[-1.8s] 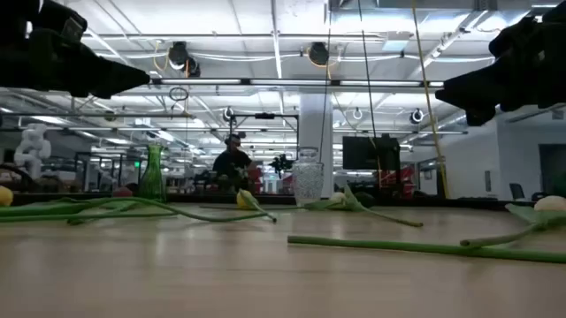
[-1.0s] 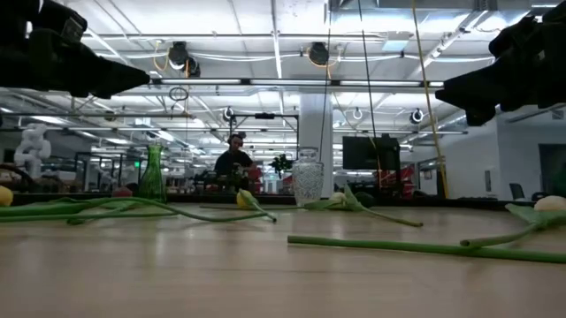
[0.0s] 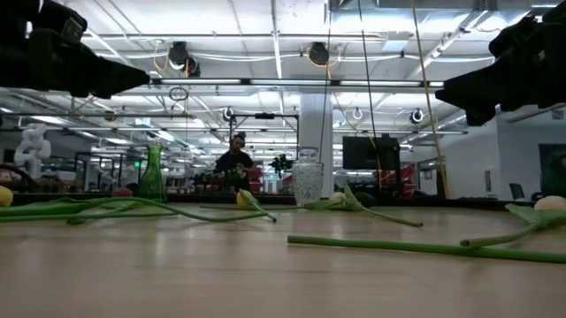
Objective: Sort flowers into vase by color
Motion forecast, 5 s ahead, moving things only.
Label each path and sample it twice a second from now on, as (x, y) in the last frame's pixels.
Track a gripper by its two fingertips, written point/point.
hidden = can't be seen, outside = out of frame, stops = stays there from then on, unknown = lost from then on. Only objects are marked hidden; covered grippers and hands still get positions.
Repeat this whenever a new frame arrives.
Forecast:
peach tulip: (364, 207) (364, 207) (364, 207) (364, 207) (364, 207) (364, 207) (365, 187) (367, 153) (368, 120) (350, 96) (318, 78)
robot's right gripper: (444, 87)/(437, 96) (444, 87)/(436, 95) (435, 44)/(433, 54) (373, 48)/(374, 49) (343, 97)/(343, 97) (334, 160)/(348, 163) (344, 208)/(369, 207) (352, 214)/(353, 214) (366, 136)/(366, 136) (317, 58)/(317, 58) (301, 55)/(302, 55)

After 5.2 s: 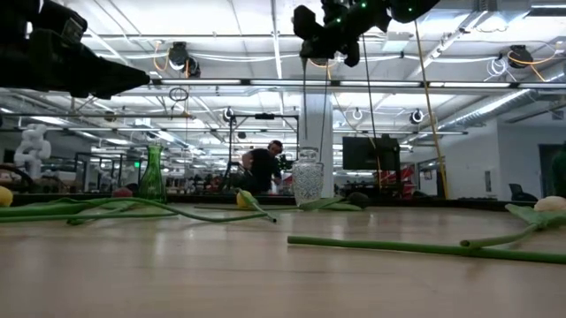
peach tulip: (305, 71) (306, 90) (303, 72) (306, 86) (308, 100) (306, 115) (300, 120) (295, 117) stops
robot's left gripper: (149, 79)/(144, 76) (149, 79)/(144, 76) (149, 79)/(144, 76) (149, 79)/(144, 76) (149, 79)/(144, 76) (149, 79)/(144, 76) (149, 79)/(144, 76) (149, 79)/(144, 76) (149, 79)/(144, 76) (149, 79)/(144, 75) (149, 70)/(143, 54)
robot's right gripper: (302, 55)/(302, 55) (304, 76)/(304, 76) (304, 53)/(304, 53) (311, 63)/(311, 64) (306, 85)/(308, 86) (300, 105)/(304, 106) (297, 105)/(307, 109) (320, 90)/(330, 93) (368, 86)/(380, 93) (397, 94)/(414, 102) (427, 101)/(448, 109)

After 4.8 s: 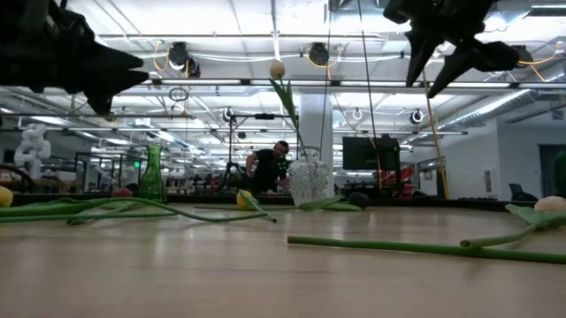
dark pink tulip: (108, 208) (108, 208) (108, 208) (108, 208) (109, 208) (109, 208) (110, 208) (161, 177) (187, 107) (189, 82) (187, 71)
robot's left gripper: (148, 77)/(142, 64) (148, 79)/(148, 62) (180, 77)/(187, 63) (138, 155)/(156, 150) (112, 190)/(133, 189) (111, 216)/(132, 217) (127, 218)/(128, 218) (181, 177)/(182, 177) (207, 85)/(207, 85) (190, 66)/(190, 66) (197, 57)/(197, 57)
robot's right gripper: (411, 89)/(430, 98) (441, 122)/(462, 126) (421, 140)/(434, 149) (436, 126)/(444, 136) (439, 125)/(445, 136) (439, 125)/(445, 135) (442, 127)/(447, 137) (442, 127)/(447, 137) (441, 127)/(447, 137) (428, 116)/(435, 129) (424, 127)/(434, 138)

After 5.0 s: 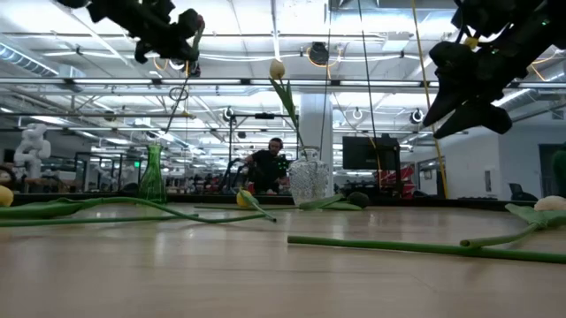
dark pink tulip: (187, 71) (183, 68) (177, 73) (172, 79) (166, 84) (161, 102) (159, 111) (157, 115) (157, 120) (154, 124) (152, 128)
robot's left gripper: (197, 57)/(197, 57) (188, 61)/(188, 61) (176, 50)/(176, 50) (171, 58)/(171, 58) (170, 74)/(170, 74) (165, 98)/(165, 97) (163, 104)/(165, 103) (162, 105)/(164, 104) (159, 106)/(167, 102) (151, 116)/(160, 114) (136, 105)/(147, 101)
robot's right gripper: (424, 127)/(434, 138) (422, 130)/(433, 141) (421, 130)/(432, 141) (421, 130)/(433, 141) (421, 130)/(433, 141) (421, 130)/(433, 142) (414, 123)/(425, 136) (414, 123)/(425, 136) (414, 123)/(425, 136) (410, 120)/(422, 132) (411, 120)/(421, 132)

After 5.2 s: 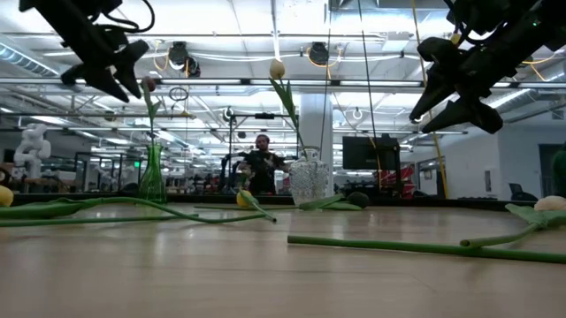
peach tulip: (529, 221) (529, 221) (529, 221) (529, 221) (529, 221) (529, 221) (529, 221) (529, 221) (513, 220) (465, 170) (375, 51)
robot's left gripper: (127, 101)/(138, 97) (121, 102)/(134, 94) (157, 83)/(168, 73) (190, 99)/(201, 90) (185, 102)/(192, 94) (163, 109)/(166, 103) (141, 121)/(140, 117) (139, 121)/(137, 116) (137, 121)/(135, 116) (141, 120)/(140, 115) (159, 112)/(160, 107)
robot's right gripper: (411, 120)/(421, 132) (411, 119)/(421, 132) (412, 121)/(422, 133) (421, 121)/(432, 135) (422, 109)/(428, 117) (425, 104)/(425, 104) (520, 137)/(526, 137) (524, 190)/outside (510, 244)/(551, 247) (422, 162)/(423, 163) (367, 41)/(368, 42)

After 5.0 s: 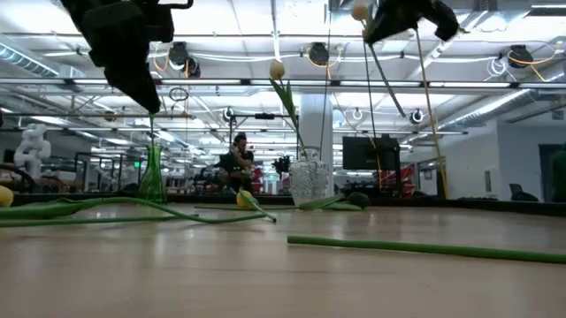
peach tulip: (375, 51) (332, 50) (322, 57) (319, 67) (316, 78) (312, 90) (305, 106) (304, 111) (303, 116) (308, 124) (312, 128)
robot's left gripper: (159, 112)/(160, 107) (172, 115)/(177, 110) (173, 117)/(179, 113) (173, 117)/(180, 113) (173, 117)/(180, 112) (173, 117)/(180, 112) (174, 117)/(180, 112) (174, 115)/(182, 112) (174, 115)/(182, 112) (174, 115)/(182, 112) (157, 125)/(162, 120)
robot's right gripper: (367, 41)/(368, 42) (327, 43)/(327, 43) (318, 52)/(318, 52) (314, 60)/(314, 60) (314, 69)/(314, 69) (307, 86)/(307, 87) (300, 104)/(300, 104) (299, 104)/(300, 106) (308, 105)/(310, 110) (333, 106)/(336, 111) (370, 112)/(379, 117)

